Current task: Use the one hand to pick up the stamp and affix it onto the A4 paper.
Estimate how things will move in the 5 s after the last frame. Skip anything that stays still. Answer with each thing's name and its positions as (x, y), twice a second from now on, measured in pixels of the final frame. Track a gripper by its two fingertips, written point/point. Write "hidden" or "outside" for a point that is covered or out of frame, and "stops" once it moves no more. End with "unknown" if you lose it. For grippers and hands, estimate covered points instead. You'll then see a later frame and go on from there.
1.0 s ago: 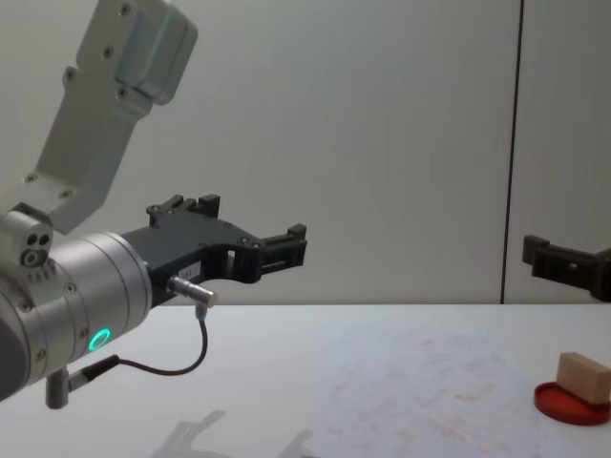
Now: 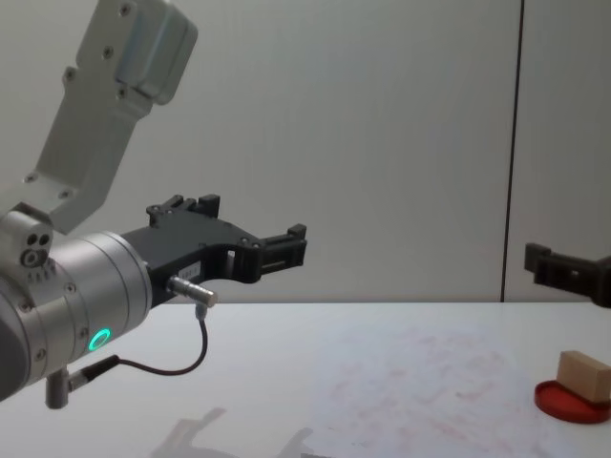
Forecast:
wooden stamp: (585, 378) (585, 378) (585, 378) (585, 378) (585, 378) (585, 378) (586, 374) (558, 342) (490, 323) (431, 338) (411, 361)
robot's right gripper: (526, 256)/(609, 241) (544, 290)/outside (558, 325)/outside (557, 349)/outside (554, 362)/outside (561, 375)/outside (579, 376)/(596, 374) (559, 340)/(575, 338) (483, 311)/(499, 308) (420, 340)/(436, 336) (402, 363)/(417, 358)

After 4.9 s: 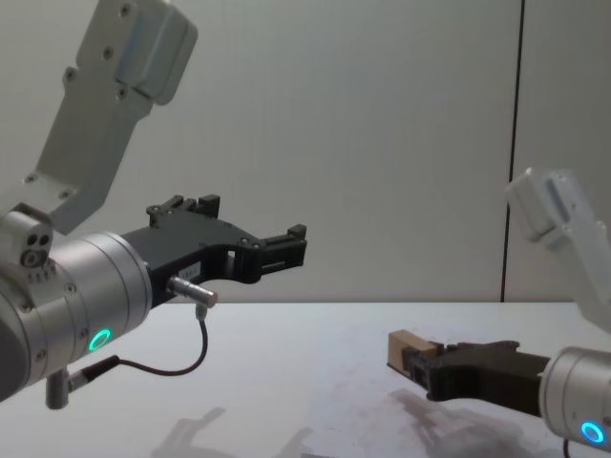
wooden stamp: (412, 357) (405, 375) (403, 383) (407, 385) (435, 322) (478, 286) (535, 311) (592, 337) (595, 362) (592, 364) (591, 384)
robot's right gripper: (404, 359)/(419, 355) (396, 377)/(411, 372) (396, 391)/(411, 384) (400, 394)/(415, 388) (413, 322)/(428, 317) (478, 269)/(494, 265) (544, 297)/(560, 292) (585, 340)/(601, 335) (590, 367)/(607, 363) (586, 368)/(603, 364) (579, 383)/(604, 377)

